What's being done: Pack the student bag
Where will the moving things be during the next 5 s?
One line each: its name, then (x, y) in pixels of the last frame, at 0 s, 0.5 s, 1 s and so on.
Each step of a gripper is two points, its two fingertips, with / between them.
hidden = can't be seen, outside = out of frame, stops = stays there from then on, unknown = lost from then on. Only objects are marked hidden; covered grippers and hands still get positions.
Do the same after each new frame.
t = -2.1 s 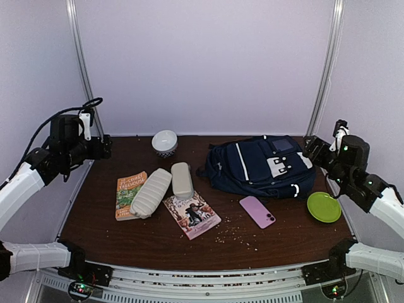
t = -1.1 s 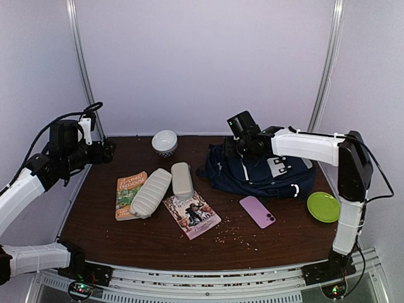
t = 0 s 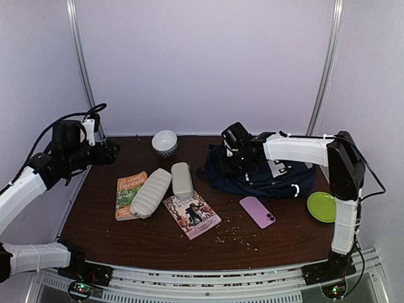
navy blue backpack: (260, 167) (260, 167) (261, 172) (257, 184) stops
robot's left gripper: (98, 147)/(119, 147) (98, 147)/(119, 147) (100, 149)/(121, 150) (106, 151)/(126, 152) (163, 171)/(180, 181) (194, 184)/(211, 190) (198, 191)/(213, 199) (195, 189)/(211, 197) (210, 191)/(224, 199) (220, 198)/(229, 203) (221, 203)/(232, 210)
robot's right gripper: (220, 171)/(231, 170) (227, 175)/(229, 175) (239, 181)/(239, 181) (244, 219)/(246, 216) (241, 205)/(252, 202) (235, 216)/(243, 216) (233, 191)/(242, 190) (237, 207)/(247, 203) (244, 213)/(249, 210) (244, 214)/(245, 214) (244, 214)/(244, 214)

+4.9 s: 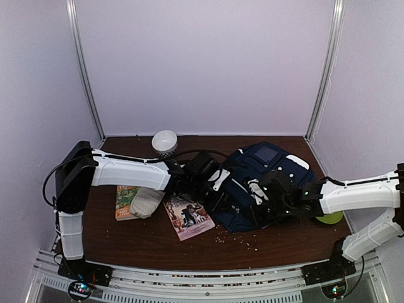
robot's left gripper: (220, 203)/(230, 209) (223, 206)/(234, 213) (230, 209)/(231, 210) (225, 204)/(226, 205) (218, 190)/(219, 191) (214, 181)/(214, 182) (214, 184)/(215, 185) (225, 189)/(229, 190) (201, 174)/(215, 181) (171, 184)/(187, 192) (187, 183)/(201, 193)
robot's right gripper: (244, 214)/(244, 214) (243, 214)/(244, 214) (244, 214)/(245, 213) (246, 212)/(247, 212) (251, 211)/(251, 211) (251, 211)/(251, 211) (252, 219)/(260, 214) (251, 209)/(263, 204) (242, 203)/(254, 199) (222, 202)/(231, 197) (234, 203)/(234, 202)

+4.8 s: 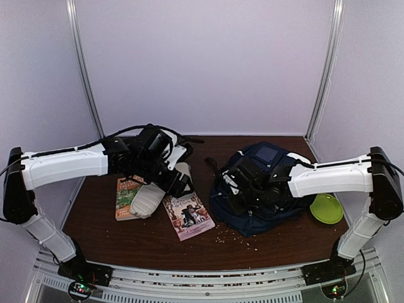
navy blue backpack: (263, 188) (268, 190) (273, 191) stops
robot's left gripper: (177, 181)/(193, 191) (205, 184)/(217, 193) (231, 200)/(241, 213) (230, 201)/(239, 213) (234, 206)/(240, 213) (236, 209)/(237, 210) (234, 208)/(237, 211) (235, 209)/(236, 209) (232, 208)/(233, 209) stops
robot's right gripper: (231, 202)/(232, 201) (247, 210)/(248, 210) (254, 215)/(254, 215) (256, 214)/(256, 214) (256, 214)/(256, 214) (257, 216)/(257, 216) (258, 216)/(258, 216) (258, 216)/(258, 216) (249, 217)/(262, 212) (249, 216)/(260, 211) (248, 207)/(258, 202)

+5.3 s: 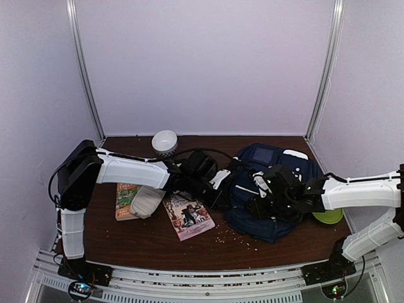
robot's left gripper: (229, 207)/(230, 208) (229, 207)/(230, 208) (227, 198)/(228, 198) (227, 179)/(228, 179) (228, 183)/(229, 184) (224, 195)/(225, 195) (221, 173)/(237, 187) (260, 202)/(269, 223) (261, 211)/(266, 224) (262, 209)/(263, 209) (258, 202)/(258, 202)
robot's right gripper: (245, 207)/(255, 202) (247, 210)/(248, 209) (254, 205)/(254, 205) (257, 210)/(257, 209) (259, 215)/(260, 214) (258, 213)/(258, 212) (263, 196)/(278, 193) (294, 203)/(308, 207) (295, 202)/(307, 209) (285, 207)/(295, 211) (277, 209)/(286, 211)

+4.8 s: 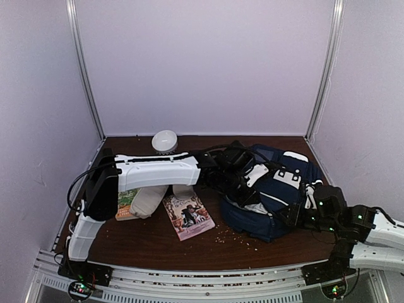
robot's left gripper: (258, 201)/(259, 201) (258, 202)/(259, 202) (258, 202)/(258, 203) (259, 201)/(259, 201) (259, 201)/(259, 201) (259, 201)/(259, 201) (258, 202)/(258, 202) (248, 196)/(249, 196) (241, 191)/(241, 192) (243, 191)/(244, 192) (238, 191)/(239, 191)
robot's right gripper: (277, 213)/(286, 215) (270, 217)/(279, 217) (271, 211)/(280, 212) (267, 226)/(276, 226) (268, 223)/(278, 223) (269, 220)/(273, 221) (273, 218)/(273, 218) (290, 220)/(291, 220) (300, 214)/(301, 214) (307, 208)/(310, 210) (301, 189)/(320, 203)

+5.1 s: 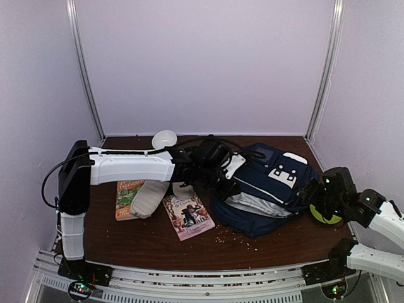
navy blue backpack: (265, 189) (264, 189) (242, 180) (231, 177) stops
cream quilted pencil case: (151, 193) (151, 193) (151, 193) (150, 193) (150, 193) (150, 193) (150, 193) (152, 193) (154, 177) (175, 168) (192, 164)
robot's left gripper: (238, 191)/(239, 191) (240, 194)/(241, 194) (237, 189)/(238, 189) (244, 175)/(244, 176) (242, 178)/(244, 180) (188, 147)/(213, 160) (130, 184)/(155, 189) (141, 193)/(162, 198) (151, 187)/(157, 187) (176, 168)/(182, 167) (191, 168)/(195, 166)
robot's right gripper: (300, 188)/(319, 204) (291, 188)/(308, 202) (275, 164)/(276, 165) (256, 150)/(263, 153) (268, 128)/(282, 137) (266, 169)/(281, 173) (263, 182)/(279, 184) (261, 186)/(276, 188) (247, 189)/(262, 190) (205, 190)/(220, 193) (195, 185)/(211, 188)

